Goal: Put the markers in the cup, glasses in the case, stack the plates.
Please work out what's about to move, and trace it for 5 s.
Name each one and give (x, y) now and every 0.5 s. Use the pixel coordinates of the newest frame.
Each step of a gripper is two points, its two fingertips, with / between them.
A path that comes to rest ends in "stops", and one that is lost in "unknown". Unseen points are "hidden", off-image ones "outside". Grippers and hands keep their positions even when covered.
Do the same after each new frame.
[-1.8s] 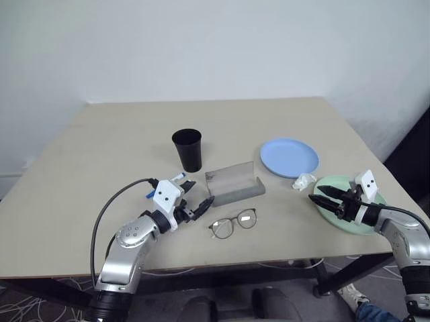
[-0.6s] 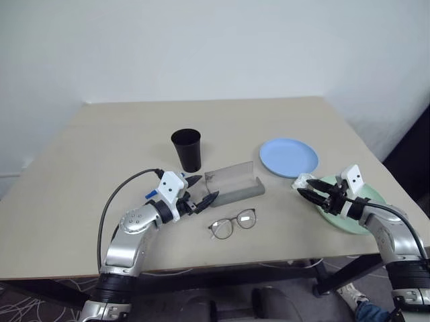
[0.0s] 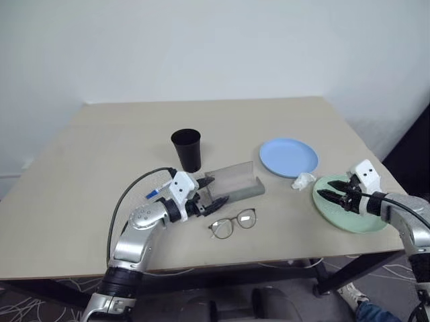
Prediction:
green plate: (351, 205) (351, 205) (351, 205) (350, 195) (349, 184) (341, 171) (313, 150) (294, 150) (288, 156) stops
left gripper: (215, 178)/(229, 197) (224, 182)/(238, 201) (227, 182)/(240, 201) (227, 182)/(241, 201) (227, 182)/(241, 201) (227, 181)/(241, 200) (227, 180)/(241, 198) stops
right gripper: (327, 182)/(316, 191) (318, 188)/(308, 195) (316, 190)/(305, 204) (315, 190)/(309, 203) (319, 181)/(317, 188) (315, 167)/(314, 170) (294, 157)/(292, 160) (279, 154)/(276, 160) (277, 150)/(272, 160) (296, 160)/(291, 172) (309, 173)/(306, 180)

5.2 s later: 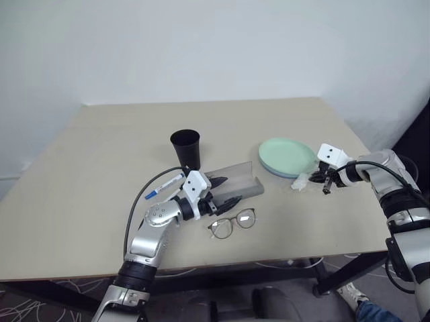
crumpled white tissue: (302, 181) (301, 176) (298, 160) stops
round-framed glasses: (234, 223) (234, 223) (234, 223) (234, 223) (234, 223) (234, 223) (234, 223) (234, 223) (234, 223) (235, 218) (239, 199)
left gripper: (228, 178)/(243, 196) (228, 178)/(243, 196) (228, 178)/(242, 196) (225, 178)/(239, 196) (222, 178)/(236, 196) (228, 173)/(235, 194) (232, 194)/(235, 217) (234, 203)/(235, 227) (236, 209)/(238, 227) (236, 211)/(238, 215) (239, 191)/(240, 194)
right gripper: (310, 176)/(308, 179) (310, 167)/(308, 170) (306, 152)/(304, 155) (296, 144)/(292, 153) (287, 135)/(279, 151) (275, 163)/(273, 180) (269, 178)/(267, 195) (267, 174)/(264, 191) (267, 174)/(264, 192) (267, 173)/(264, 190) (269, 171)/(265, 188)

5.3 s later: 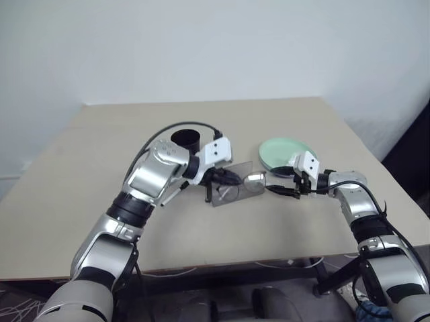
round-framed glasses: (241, 187) (239, 176) (236, 177) (241, 168) (241, 171) (238, 179) (235, 180) (231, 176) (233, 171) (241, 164) (247, 161)
left gripper: (241, 178)/(242, 182) (238, 170)/(239, 174) (236, 174)/(236, 178) (240, 165)/(241, 168) (241, 168)/(242, 171) (238, 178)/(238, 182) (235, 180)/(236, 184) (231, 178)/(232, 182) (233, 172)/(234, 176) (240, 164)/(241, 168) (246, 159)/(248, 163)

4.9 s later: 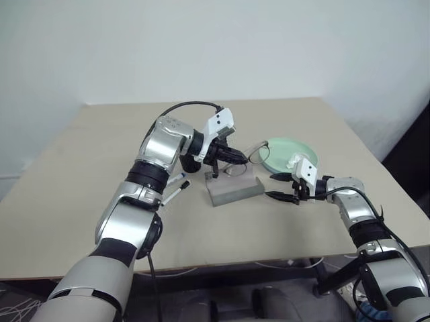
round-framed glasses: (247, 159) (248, 168) (243, 173) (236, 176) (236, 182) (239, 189) (239, 191) (240, 191) (240, 191) (240, 191) hidden
gray glasses case: (234, 184) (234, 184) (234, 184) (234, 184) (234, 184) (236, 188) (237, 189) (237, 189) (237, 189) (238, 190) (239, 193)
left gripper: (246, 158)/(247, 162) (248, 165)/(249, 169) (243, 169)/(244, 173) (236, 174)/(237, 179) (236, 183)/(237, 187) (237, 187)/(239, 191) (239, 185)/(241, 193) (244, 170)/(245, 180) (244, 151)/(246, 154) (232, 170)/(232, 174) (234, 175)/(235, 178)

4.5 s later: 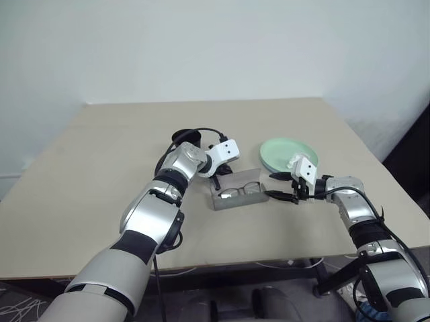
left gripper: (232, 170)/(232, 174) (234, 175)/(235, 178) (236, 180)/(237, 183) (217, 163)/(223, 171) (192, 175)/(204, 189) (185, 173)/(199, 188) (177, 170)/(190, 186) (169, 167)/(182, 184) (173, 169)/(186, 185) (180, 176)/(192, 191) (182, 181)/(193, 196)

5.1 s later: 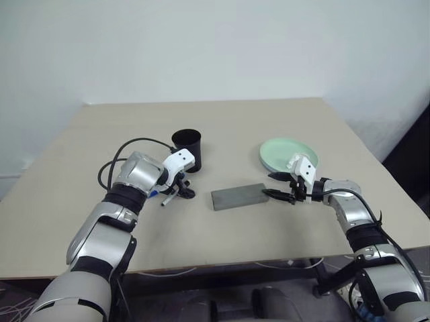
white marker with black cap: (176, 193) (180, 190) (195, 165) (202, 123) (182, 119) hidden (191, 153) stops
left gripper: (183, 182)/(193, 197) (187, 181)/(192, 189) (202, 156)/(204, 159) (208, 110)/(211, 114) (182, 95)/(191, 99) (174, 97)/(200, 103) (156, 94)/(181, 106) (148, 129)/(168, 145) (149, 160)/(166, 177) (154, 174)/(169, 191) (158, 181)/(171, 195)

